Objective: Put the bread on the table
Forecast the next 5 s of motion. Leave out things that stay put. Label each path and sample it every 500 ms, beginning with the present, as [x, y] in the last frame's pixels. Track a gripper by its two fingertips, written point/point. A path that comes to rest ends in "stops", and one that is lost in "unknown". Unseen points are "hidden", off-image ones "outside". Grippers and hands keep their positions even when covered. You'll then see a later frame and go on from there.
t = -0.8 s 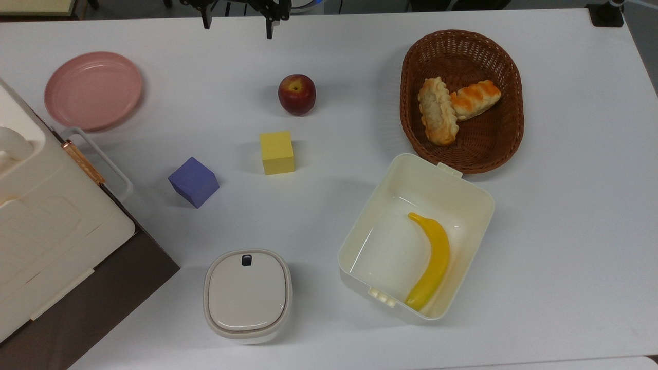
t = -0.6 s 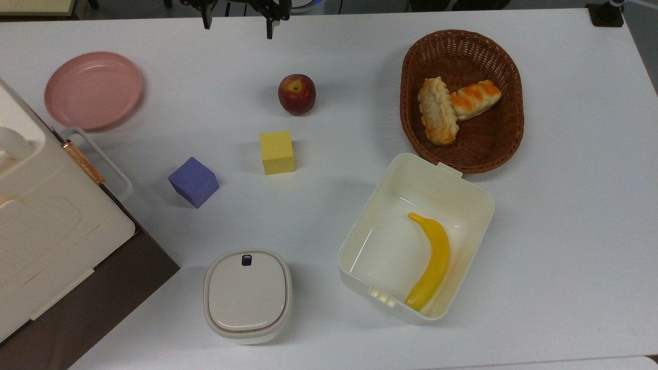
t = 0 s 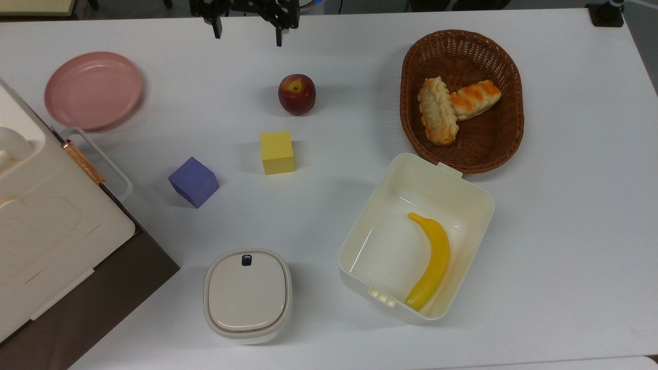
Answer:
long ridged bread loaf: [438, 111] [438, 111] [438, 111] [438, 111] [438, 111] [438, 111] [435, 111] [427, 107] [389, 99] [328, 134] [360, 155]
gripper: [222, 33]/[277, 41] [294, 47]/[348, 47] [370, 41]/[421, 37] [407, 70]/[452, 67] [411, 99]/[451, 97] [418, 101]/[459, 98] [421, 102]/[452, 100] [426, 98]/[440, 97] [383, 89]/[401, 90] [281, 93]/[307, 96] [203, 48]/[256, 55]

